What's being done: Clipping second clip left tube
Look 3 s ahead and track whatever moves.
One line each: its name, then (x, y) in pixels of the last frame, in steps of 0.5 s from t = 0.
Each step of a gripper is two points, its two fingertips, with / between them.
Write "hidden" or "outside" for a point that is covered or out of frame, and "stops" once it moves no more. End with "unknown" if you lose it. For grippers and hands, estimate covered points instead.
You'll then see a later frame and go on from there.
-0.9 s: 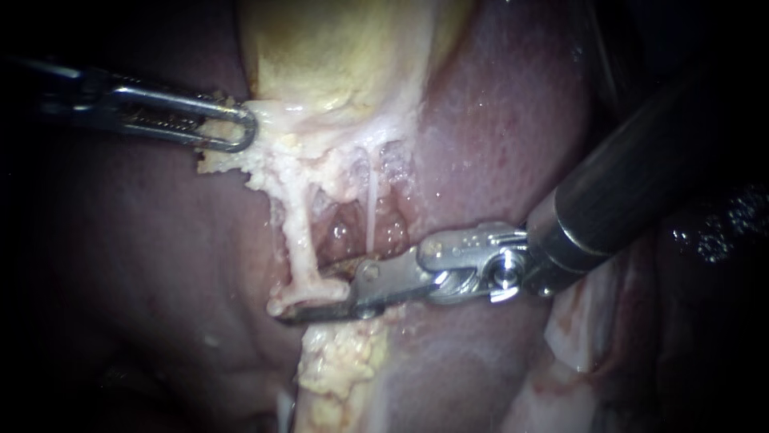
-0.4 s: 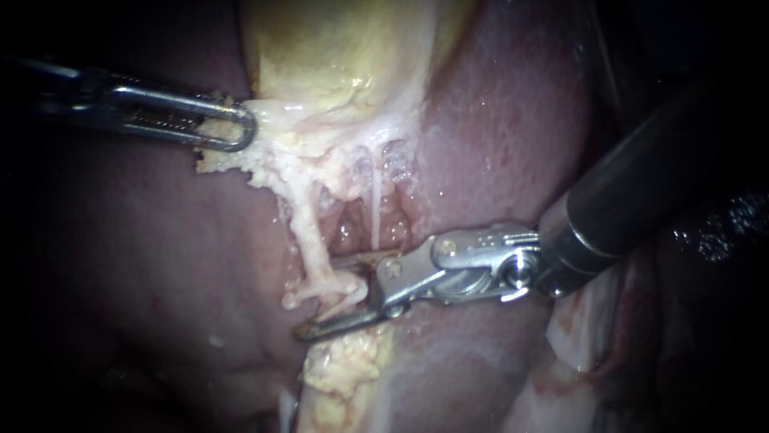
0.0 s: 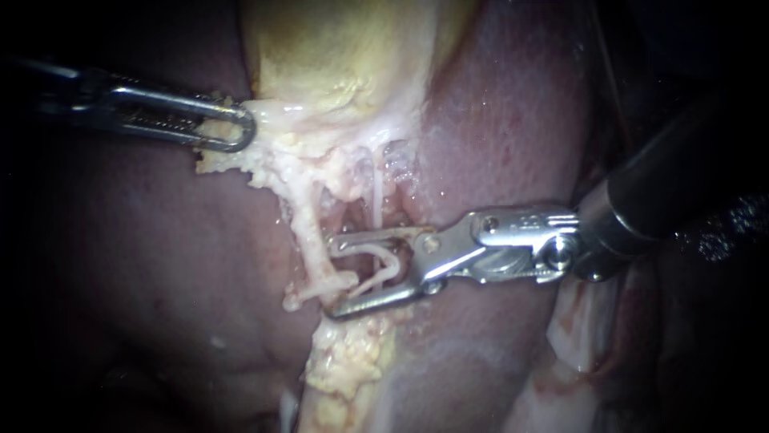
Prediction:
white tissue tube: (317, 249) (314, 250) (302, 253) (298, 261) (295, 270) stops
right gripper: (323, 245)/(327, 314) (309, 250)/(309, 319) (261, 269)/(268, 336) (255, 293)/(264, 351) (249, 316)/(259, 366) (248, 325)/(255, 353) (249, 327)/(252, 340)

